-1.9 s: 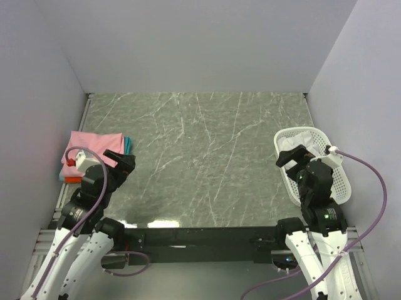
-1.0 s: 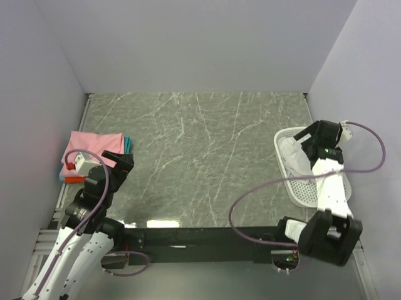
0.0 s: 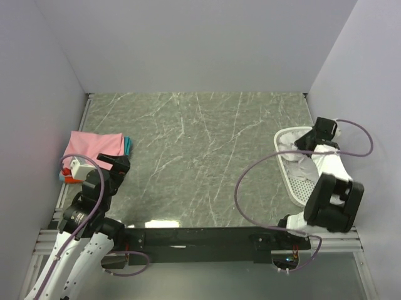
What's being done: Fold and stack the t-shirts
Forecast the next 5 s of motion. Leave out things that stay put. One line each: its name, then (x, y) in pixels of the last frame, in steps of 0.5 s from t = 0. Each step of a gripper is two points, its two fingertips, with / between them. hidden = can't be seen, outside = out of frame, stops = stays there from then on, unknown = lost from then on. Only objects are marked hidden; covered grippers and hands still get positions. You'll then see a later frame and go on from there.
white t-shirt: (300, 156) (296, 120) (234, 124) (204, 149) (206, 159) (208, 161) (208, 161) (208, 161) (208, 161) (217, 160) (218, 161)
robot's left gripper: (116, 173)/(127, 156) (129, 171)/(141, 157) (146, 182)/(158, 170) (144, 186)/(156, 174) (148, 190)/(160, 177) (156, 189)/(168, 177) (156, 189)/(168, 177) (153, 190)/(166, 178) (154, 192)/(168, 180) (178, 185)/(193, 178) (191, 180)/(205, 175)
robot's right gripper: (298, 145)/(298, 145) (301, 106)/(301, 106) (242, 104)/(243, 104) (201, 139)/(202, 139) (217, 154)/(221, 155) (226, 151)/(239, 152) (199, 160)/(213, 158) (208, 161)/(215, 160) (225, 160)/(225, 160) (254, 166)/(254, 166) (256, 166)/(256, 166)

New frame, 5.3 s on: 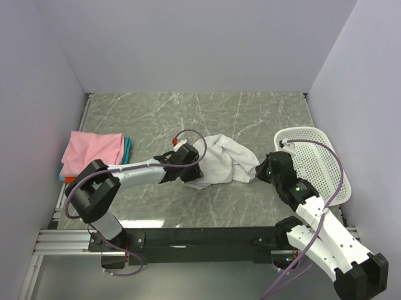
white t-shirt: (219, 161) (220, 160) (220, 158) (214, 152) (208, 111) (202, 123) (201, 143) (201, 152) stops
robot's left gripper: (196, 178)/(203, 175) (196, 168)/(196, 168) (173, 125)/(173, 125) (152, 115)/(152, 115) (146, 74)/(146, 74) (143, 111)/(143, 110) (136, 168)/(152, 156) (139, 181)/(153, 168) (131, 188)/(145, 172) stops
robot's right gripper: (258, 168)/(258, 168) (258, 163)/(258, 163) (282, 135)/(282, 135) (287, 127)/(287, 127) (273, 78)/(273, 78) (274, 110)/(274, 110) (259, 161)/(272, 166) (208, 181)/(222, 175) (165, 207)/(178, 195) (172, 199)/(178, 193) (172, 195)/(175, 192)

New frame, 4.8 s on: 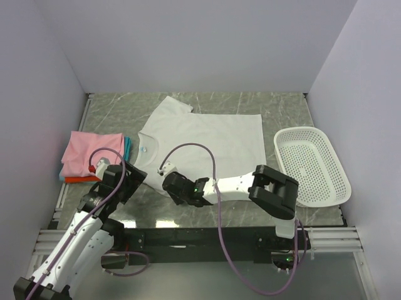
robot's left gripper: (132, 190)/(145, 174) (132, 190)/(144, 173) (133, 188)/(146, 172) (145, 189)/(159, 176) (165, 198)/(181, 189) (177, 187)/(181, 185) (173, 189)/(173, 189) (152, 208)/(153, 207) (135, 214)/(146, 205) (142, 194)/(160, 180) (151, 178)/(168, 167)
robot's right gripper: (173, 196)/(177, 192) (173, 193)/(173, 193) (171, 181)/(171, 181) (180, 169)/(181, 169) (198, 153)/(213, 154) (227, 180)/(245, 183) (230, 178)/(248, 181) (236, 181)/(254, 185) (231, 183)/(249, 183) (209, 196)/(223, 189) (171, 209)/(182, 200)

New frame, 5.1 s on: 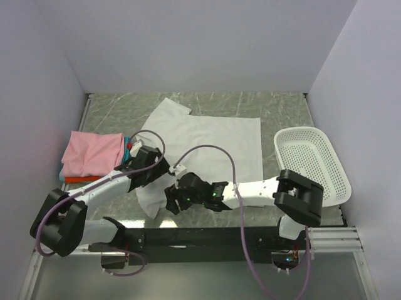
robot's left gripper: (152, 178)/(169, 167) (153, 177)/(170, 166) (155, 175)/(171, 164) (152, 180)/(168, 169) (153, 182)/(169, 171) (150, 183)/(167, 173) (150, 168)/(168, 159) (154, 148)/(171, 140) (159, 138)/(175, 131) (159, 134)/(175, 127) (154, 143)/(171, 134)
robot's right gripper: (167, 206)/(178, 198) (170, 206)/(181, 199) (174, 207)/(175, 206) (180, 219)/(180, 219) (184, 216)/(184, 216) (191, 203)/(206, 198) (230, 160)/(248, 164) (233, 138)/(251, 142) (234, 135)/(251, 140) (232, 125)/(248, 130) (237, 127)/(256, 132)

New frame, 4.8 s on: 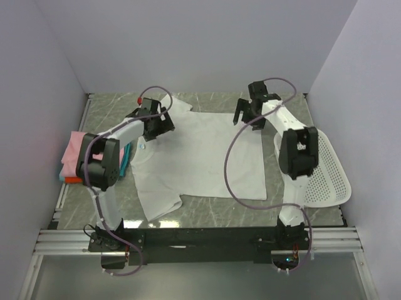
white t-shirt: (197, 156) (197, 156) (197, 156) (197, 155) (197, 154) (197, 154) (197, 154) (197, 154) (198, 152) (198, 150) (198, 146)
robot's left gripper: (156, 137)/(173, 129) (164, 180)/(182, 172) (163, 215)/(181, 203) (154, 216)/(166, 203) (157, 207)/(157, 207) (158, 205)/(158, 205) (157, 204)/(157, 204) (157, 203)/(157, 203) (157, 200)/(157, 200) (158, 187)/(158, 187) (158, 168)/(158, 168)
robot's right gripper: (235, 124)/(252, 129) (241, 149)/(259, 154) (243, 150)/(262, 156) (243, 150)/(262, 156) (242, 166)/(260, 171) (237, 192)/(256, 199) (248, 189)/(262, 200) (249, 190)/(255, 195) (254, 192)/(254, 192) (254, 185)/(254, 185) (254, 174)/(254, 174)

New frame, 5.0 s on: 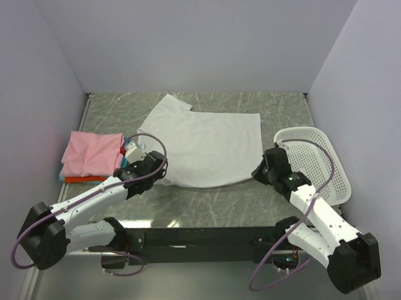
white t-shirt: (198, 146) (198, 142) (199, 140) (199, 139) (199, 138) (199, 138) (199, 137) (199, 137) (199, 137) (199, 139) (198, 154)
robot's left gripper: (158, 168)/(158, 168) (160, 156)/(160, 156) (162, 144)/(162, 144) (168, 139)/(168, 139) (167, 137)/(167, 137) (173, 132)/(173, 132) (166, 131)/(166, 131) (157, 133)/(176, 128) (160, 140)/(179, 134) (162, 155)/(179, 147) (157, 178)/(173, 168)
robot's right gripper: (254, 174)/(254, 174) (255, 162)/(255, 162) (255, 159)/(255, 159) (256, 156)/(256, 156) (256, 155)/(256, 155) (256, 155)/(256, 155) (258, 153)/(258, 153) (250, 144)/(261, 150) (234, 149)/(250, 154) (230, 162)/(245, 166) (232, 181)/(247, 185)

